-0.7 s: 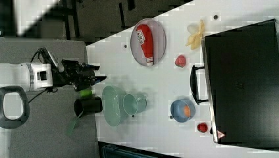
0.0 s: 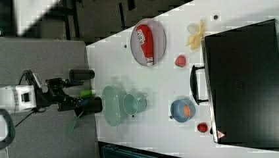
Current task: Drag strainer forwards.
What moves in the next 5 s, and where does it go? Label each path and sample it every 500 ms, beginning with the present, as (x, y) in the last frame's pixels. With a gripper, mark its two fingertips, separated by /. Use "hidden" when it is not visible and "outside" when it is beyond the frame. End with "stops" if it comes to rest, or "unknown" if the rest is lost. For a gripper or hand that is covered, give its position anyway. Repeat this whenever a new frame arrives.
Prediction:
green oval strainer: (115, 106) (115, 106) (115, 106) (115, 106) (115, 105) (114, 100) (113, 94) (111, 86) (110, 79) (109, 73) (109, 73)
robot gripper: (84, 82)/(87, 101) (91, 86)/(94, 103) (97, 89)/(100, 104) (104, 92)/(107, 106) (114, 91)/(117, 105) (113, 84)/(115, 98) (110, 77)/(112, 91) (109, 69)/(112, 83) (109, 62)/(111, 75) (106, 56)/(109, 70) (97, 58)/(99, 72)

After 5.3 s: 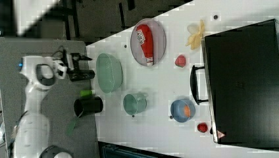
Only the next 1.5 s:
robot gripper: (92, 59)/(94, 74) (78, 50)/(85, 67) (88, 52)/(97, 70) (105, 58)/(114, 76)

